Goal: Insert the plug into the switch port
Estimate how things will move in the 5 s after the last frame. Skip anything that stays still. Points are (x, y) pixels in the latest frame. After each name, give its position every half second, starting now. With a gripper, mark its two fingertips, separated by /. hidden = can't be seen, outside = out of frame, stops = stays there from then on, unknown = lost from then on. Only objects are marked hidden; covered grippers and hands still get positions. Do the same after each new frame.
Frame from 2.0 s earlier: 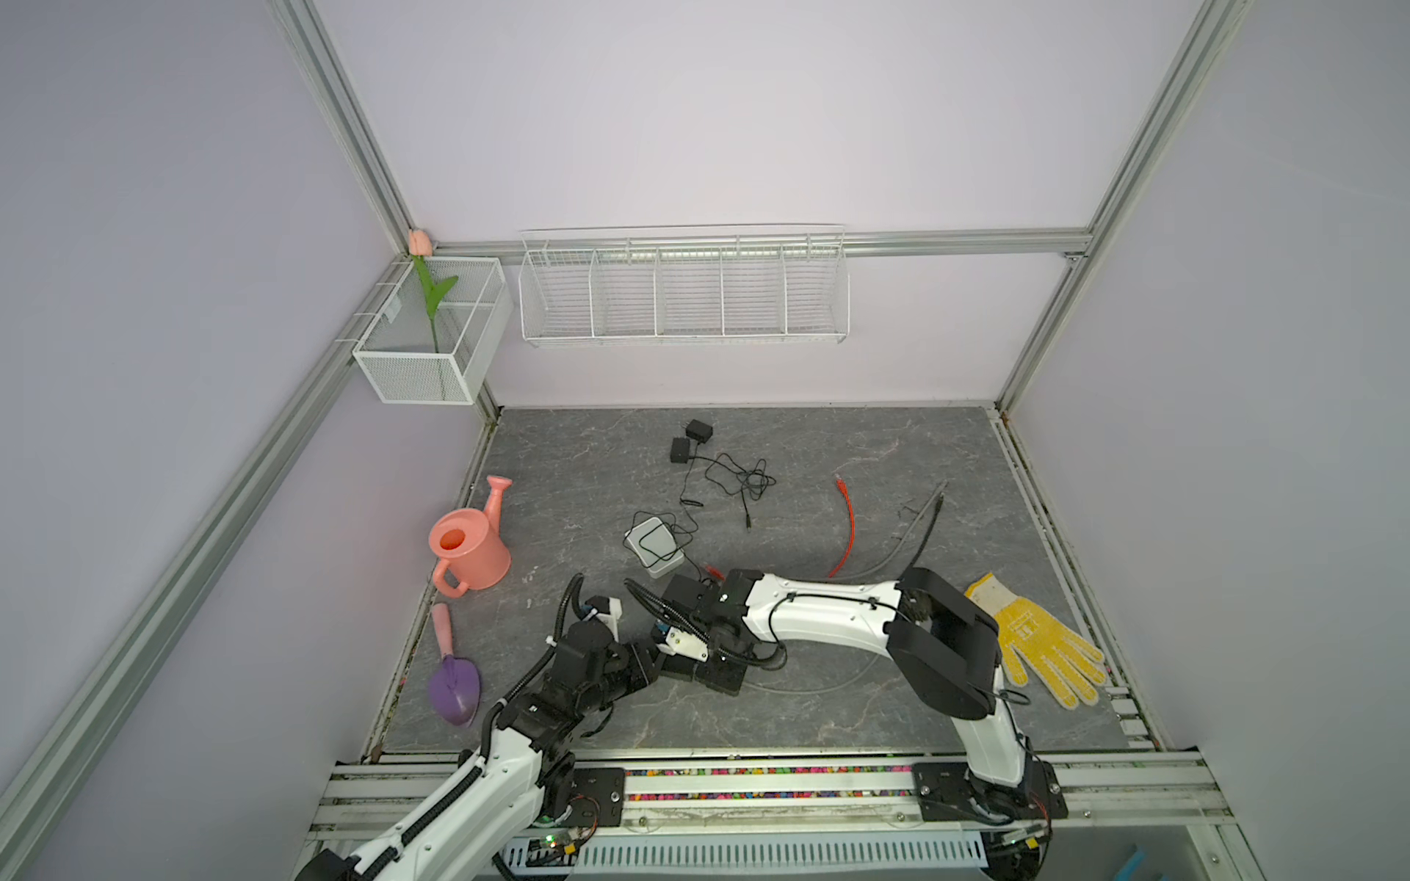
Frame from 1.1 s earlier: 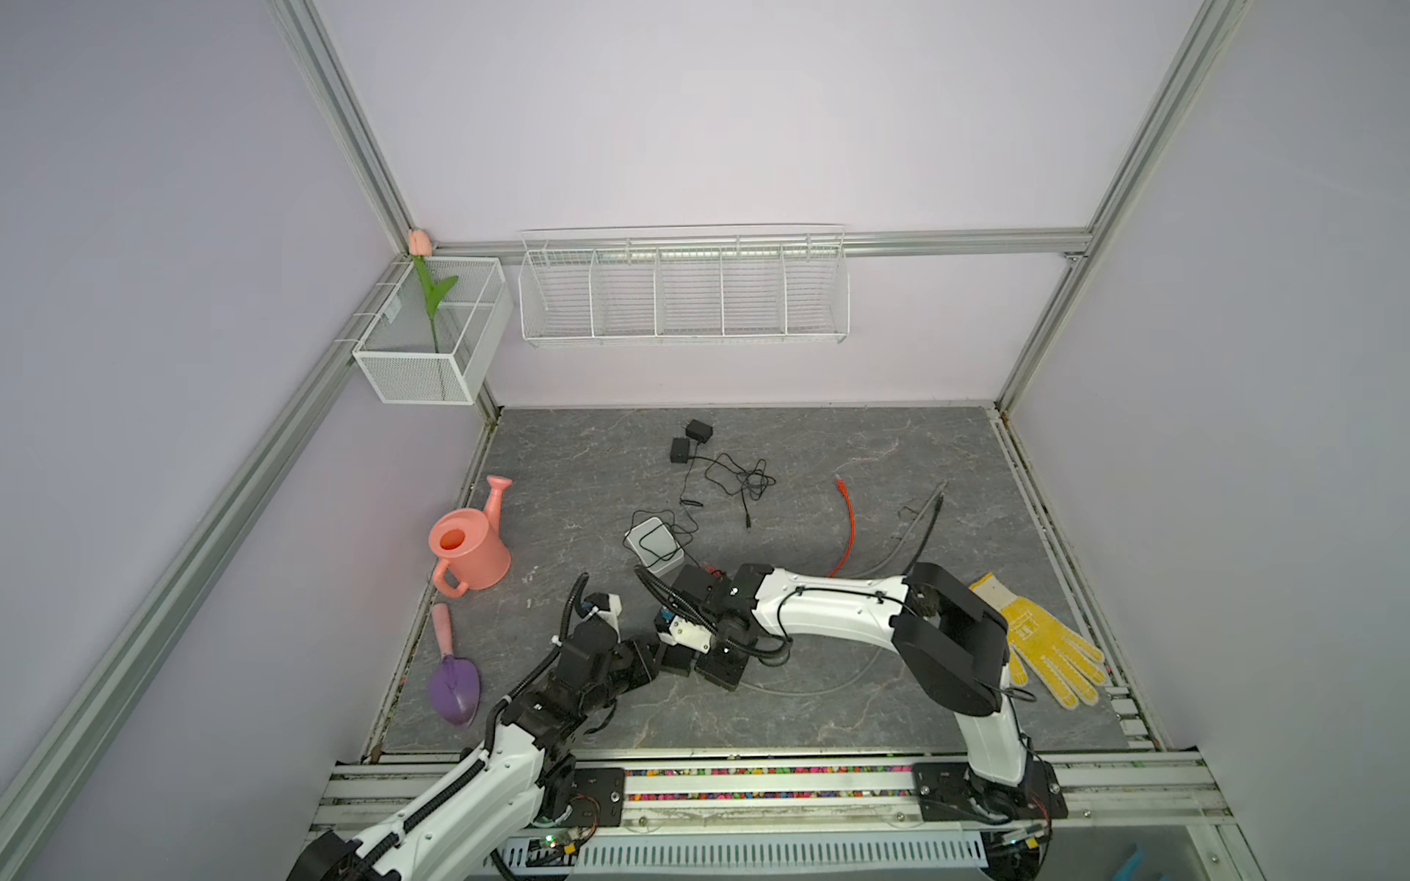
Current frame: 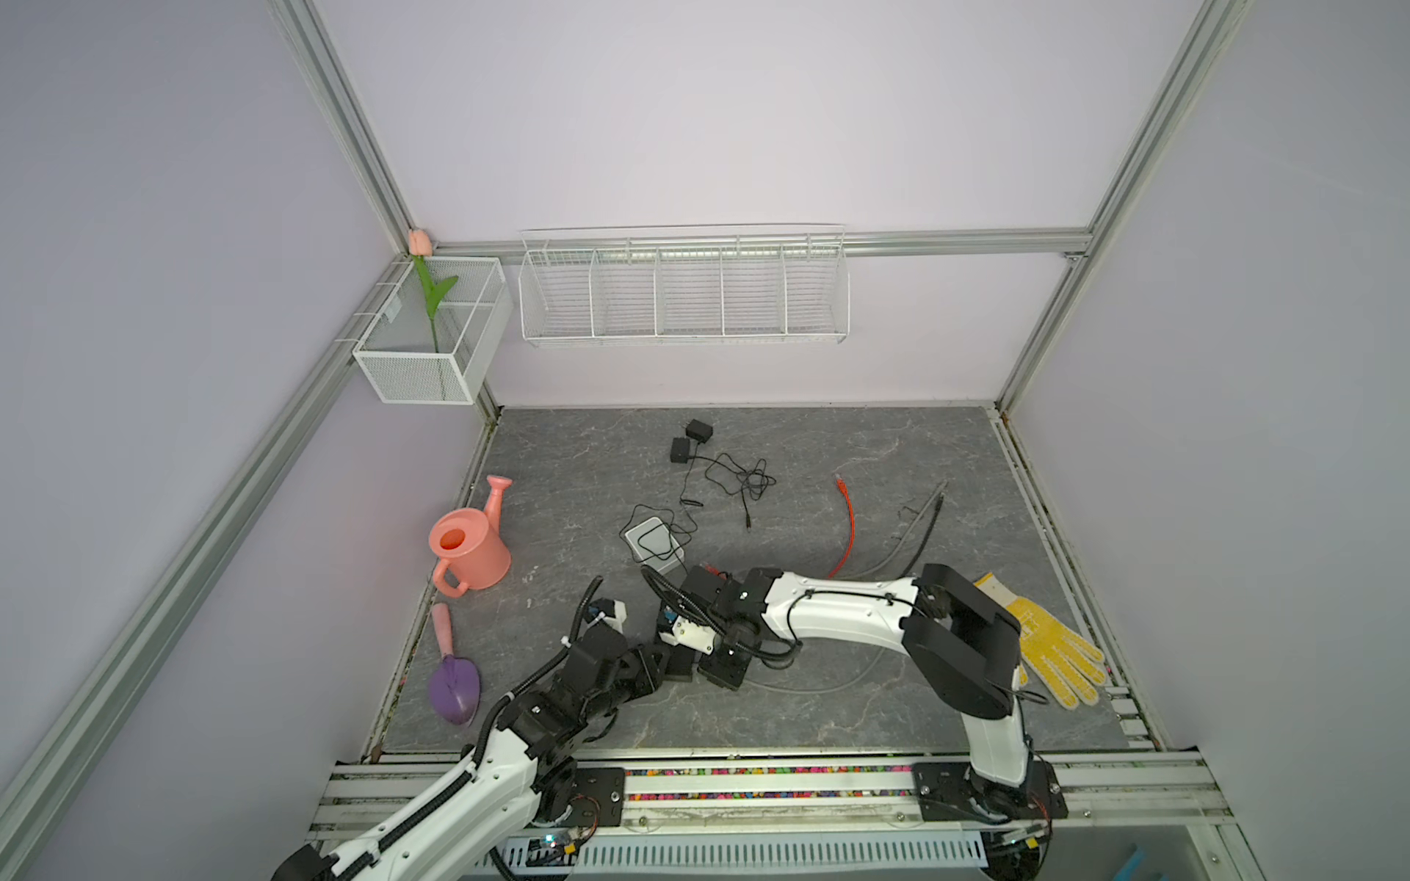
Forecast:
grey ethernet cable: (875, 568) (875, 568) (875, 568) (875, 568) (875, 568) (876, 568) (881, 569) (887, 575) (883, 586) (879, 594) (877, 599)
left gripper: (672, 667)/(663, 643) (676, 663)/(669, 637) (679, 656)/(677, 627) (686, 656)/(691, 625) (687, 654)/(694, 623) (688, 653)/(695, 623) (694, 647)/(704, 619) (706, 634)/(728, 605) (714, 623)/(733, 594) (717, 615)/(727, 590) (718, 612)/(724, 589)
right gripper: (698, 670)/(703, 659) (711, 663)/(719, 646) (738, 618)/(752, 606) (750, 581)/(765, 572) (754, 586)/(767, 576) (760, 588)/(770, 580) (769, 587)/(776, 580) (776, 588)/(783, 581) (769, 606)/(775, 598) (761, 618)/(768, 610) (758, 626)/(765, 617)

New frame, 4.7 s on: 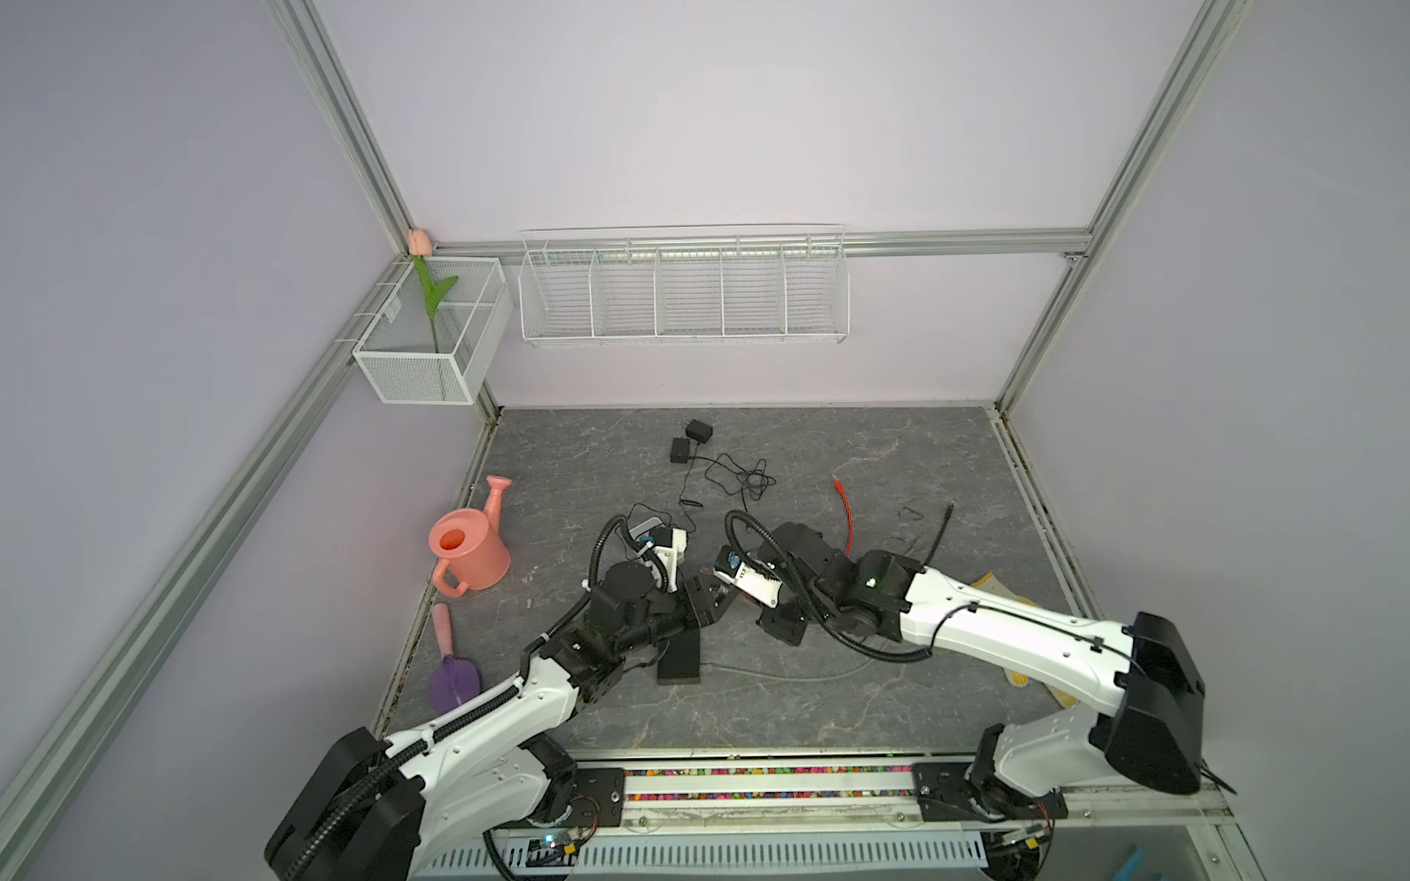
grey ethernet cable: (861, 661) (861, 661) (861, 661) (861, 661) (861, 661) (861, 661) (864, 672) (866, 683) stops
grey ethernet cable: (877, 597) (877, 600) (876, 603) (873, 603) (873, 603) (873, 603) (871, 617) (869, 631) stops
left gripper: (718, 612)/(725, 588) (717, 611)/(724, 590) (716, 610)/(723, 592) (716, 610)/(720, 592) (714, 614)/(720, 588) (674, 603)/(670, 577) (682, 612)/(679, 588) (689, 620)/(688, 599) (691, 630)/(692, 610) (682, 640)/(684, 620) (677, 643)/(679, 623)
right gripper: (758, 623)/(765, 614) (758, 628)/(765, 619) (755, 632)/(762, 623) (745, 630)/(751, 621) (747, 628)/(754, 619) (747, 628)/(754, 619) (744, 640)/(751, 632) (742, 653)/(748, 644) (738, 663)/(745, 654) stops

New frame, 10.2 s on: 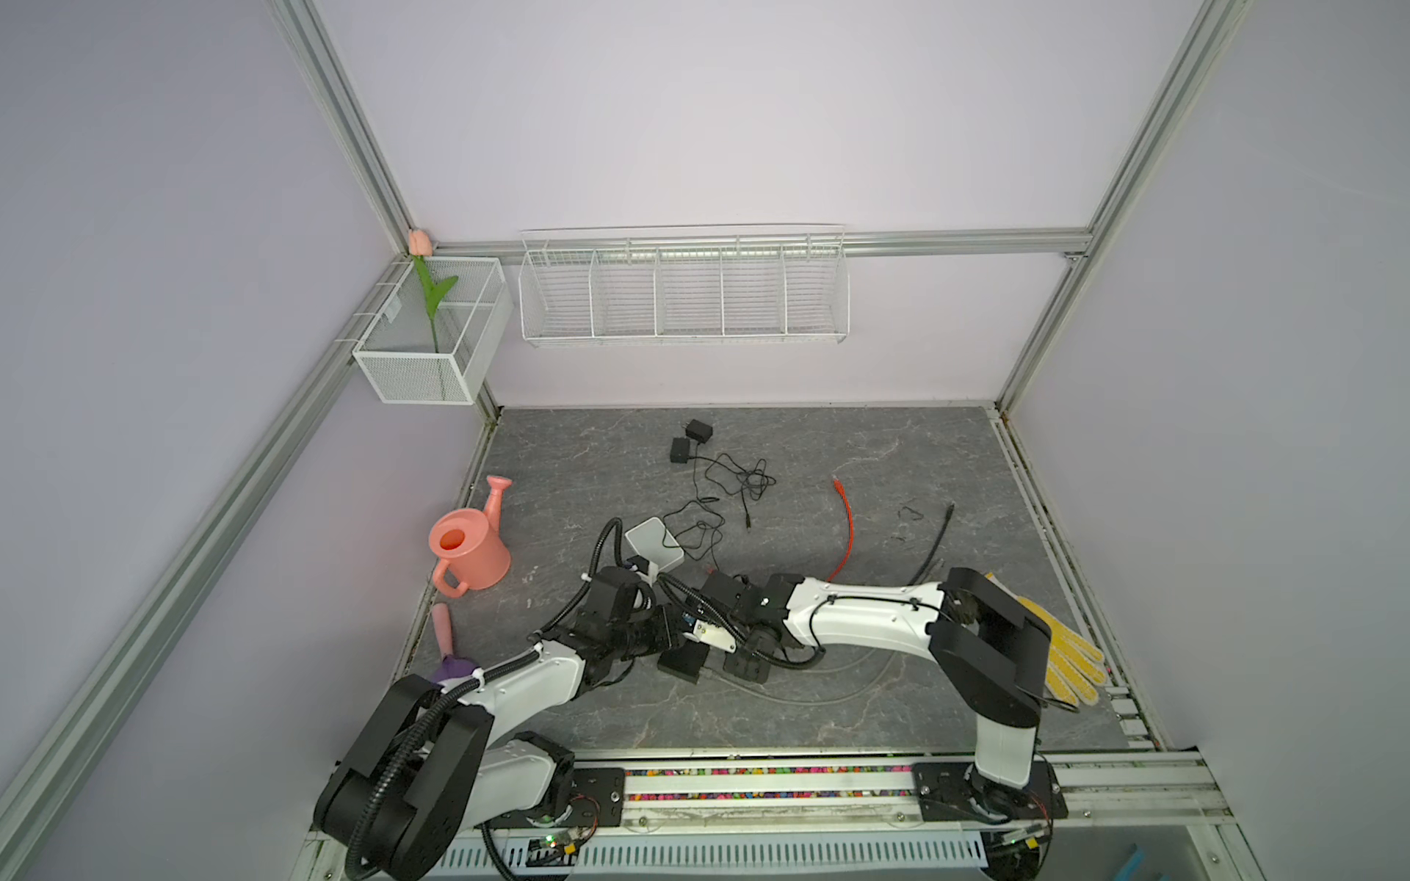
grey ethernet cable: (866, 645) (866, 650) (865, 653) (864, 656) (863, 655) (861, 662) (859, 667) stops

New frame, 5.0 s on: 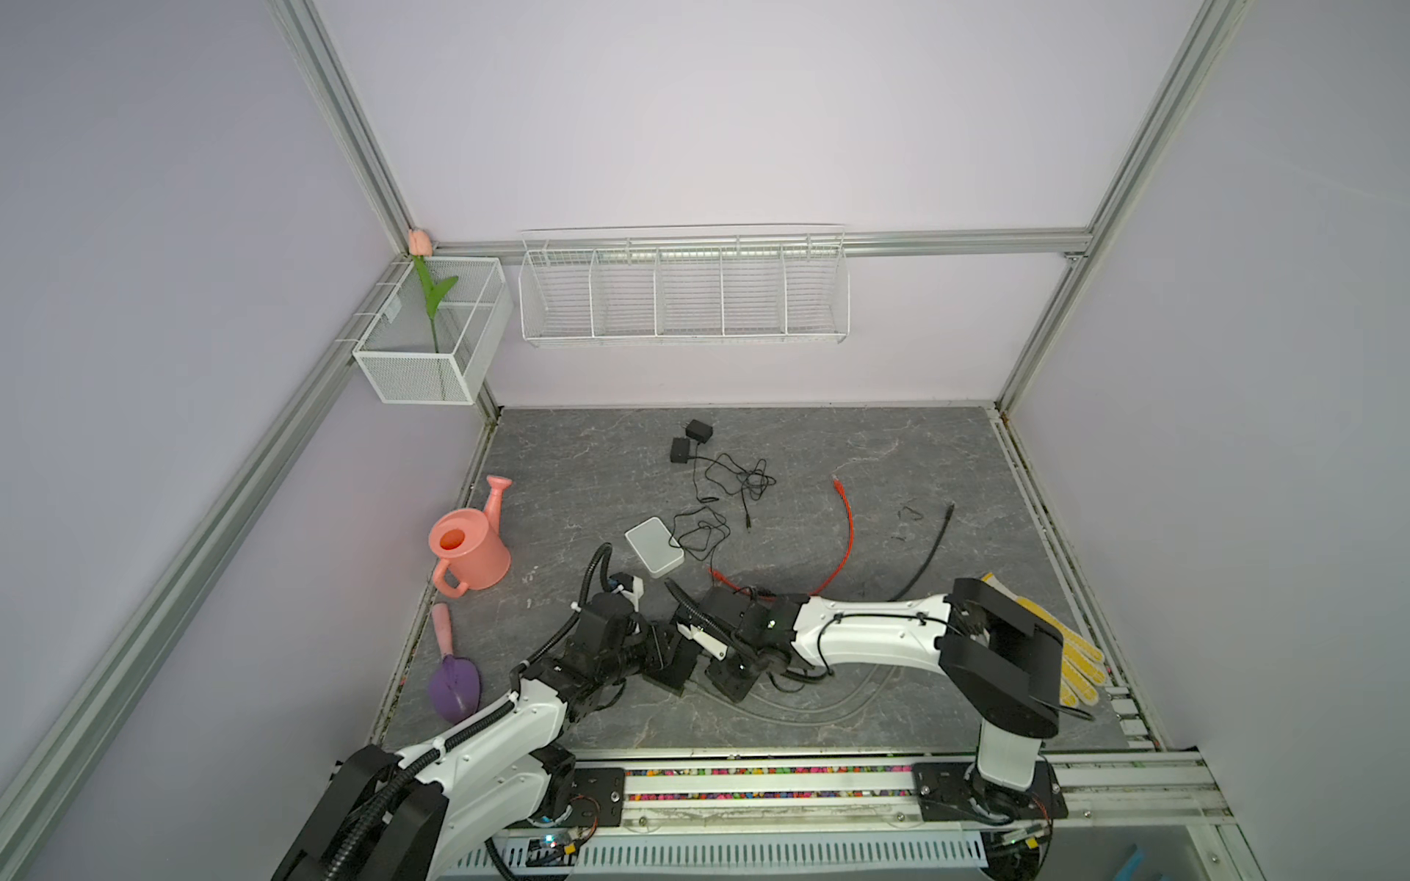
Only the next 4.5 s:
left gripper: (661, 656)/(665, 634) (665, 656)/(667, 634) (664, 656)/(666, 634) (664, 642)/(664, 620) (665, 605)/(664, 582) (660, 571)/(655, 543) (670, 560)/(658, 539) (678, 554)/(640, 559) (671, 554)/(629, 560) (670, 552)/(627, 556)
right gripper: (707, 674)/(714, 665) (707, 665)/(714, 656) (706, 657)/(713, 648) (706, 646)/(714, 636) (714, 636)/(726, 623) (748, 582)/(764, 575) (772, 553)/(788, 548) (773, 554)/(788, 549) (781, 554)/(796, 550) (766, 541)/(782, 537)

